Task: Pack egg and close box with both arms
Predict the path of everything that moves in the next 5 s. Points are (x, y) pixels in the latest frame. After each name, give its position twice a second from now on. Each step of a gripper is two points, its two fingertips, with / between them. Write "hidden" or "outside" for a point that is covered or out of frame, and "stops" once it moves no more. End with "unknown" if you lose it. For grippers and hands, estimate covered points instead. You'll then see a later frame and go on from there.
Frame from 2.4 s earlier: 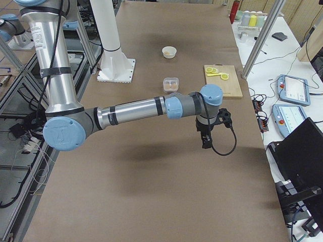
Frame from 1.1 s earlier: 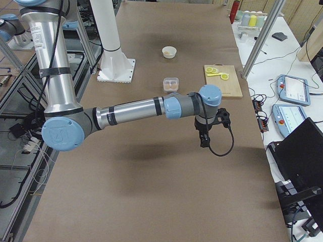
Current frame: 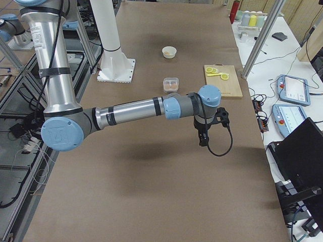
brown egg: (167, 53) (167, 53) (167, 53) (167, 53) (167, 53) (167, 53) (167, 53) (167, 53) (168, 52) (171, 53) (174, 53)
robot's left gripper: outside/(190, 3) (192, 3)/(189, 6) (186, 22)/(182, 25) (176, 42)/(171, 45) (173, 49)/(168, 51) (171, 52)/(166, 54) (170, 53)/(165, 55) (170, 53)/(165, 56) (169, 54)/(165, 57) (168, 55)/(165, 57) (171, 54)/(168, 56)

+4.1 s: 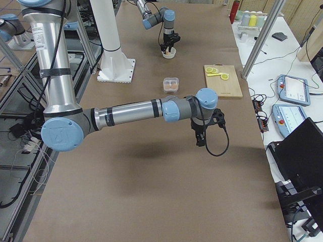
brown egg: (168, 52) (171, 53) (174, 53) (178, 53) (177, 57) (176, 62) (174, 67) (173, 70) (172, 74) (171, 76) (170, 78)
robot's left gripper: (169, 54)/(165, 57) (168, 55)/(165, 57) (172, 53)/(168, 55) (179, 54)/(175, 56) (179, 58)/(175, 59) (177, 64)/(172, 66) (176, 68)/(172, 70) (174, 72)/(170, 74) (174, 74)/(170, 76) (173, 76)/(169, 78) (172, 79)/(168, 81)

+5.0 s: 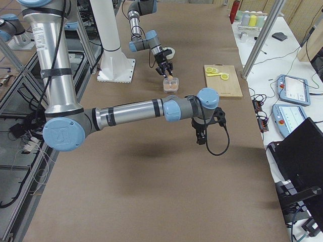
robot's left gripper: (172, 79)/(168, 81) (171, 79)/(166, 81) (173, 77)/(164, 81) (177, 72)/(168, 76) (191, 58)/(185, 63) (198, 34)/(195, 38) (195, 21)/(195, 24) (193, 12)/(193, 15) (192, 11)/(192, 13) (192, 9)/(192, 11) (190, 7)/(189, 9)
robot's right gripper: (194, 127)/(199, 143) (194, 127)/(199, 142) (194, 127)/(199, 142) (195, 126)/(200, 141) (199, 121)/(204, 136) (196, 108)/(201, 121) (184, 94)/(186, 100) (176, 84)/(176, 84) (173, 76)/(173, 76) (182, 77)/(182, 77) (190, 103)/(190, 103)

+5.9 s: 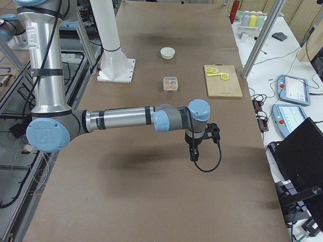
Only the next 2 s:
robot's right gripper: (190, 143)/(193, 158) (188, 150)/(192, 166) (189, 152)/(193, 168) stops

